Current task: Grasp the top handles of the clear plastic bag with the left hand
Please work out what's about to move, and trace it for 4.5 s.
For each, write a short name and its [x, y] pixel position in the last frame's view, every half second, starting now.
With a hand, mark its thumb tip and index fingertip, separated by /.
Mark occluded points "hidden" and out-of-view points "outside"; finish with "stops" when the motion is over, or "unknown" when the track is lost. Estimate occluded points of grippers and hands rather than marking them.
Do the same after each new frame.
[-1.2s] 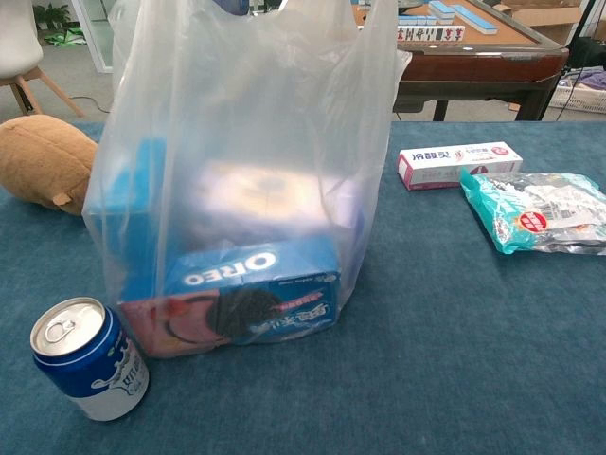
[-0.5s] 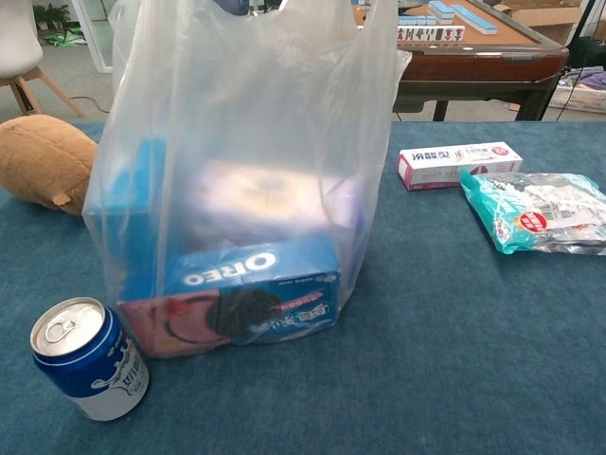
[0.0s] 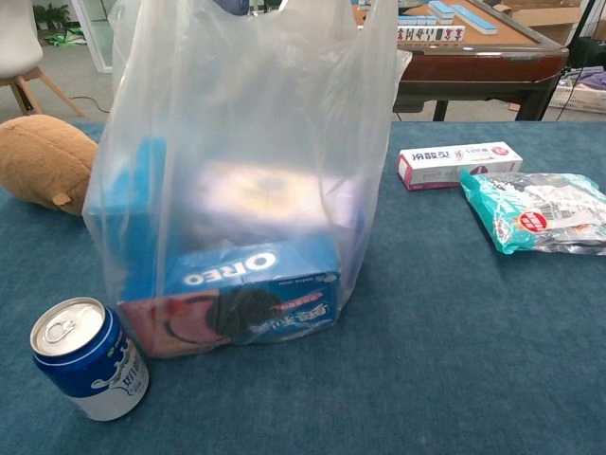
clear plastic bag of groceries: [242, 173] [242, 173] [242, 173] [243, 174] [246, 176] [250, 180] [256, 179] [262, 176] [259, 173] [288, 170]
five-fingered robot hand: outside [116, 1]/[102, 12] [172, 1]/[160, 17] [247, 2]/[234, 24] [332, 10]/[314, 42] [388, 25]/[370, 54] [433, 17]/[400, 43] [440, 10]/[390, 26] [423, 3]/[376, 14] outside

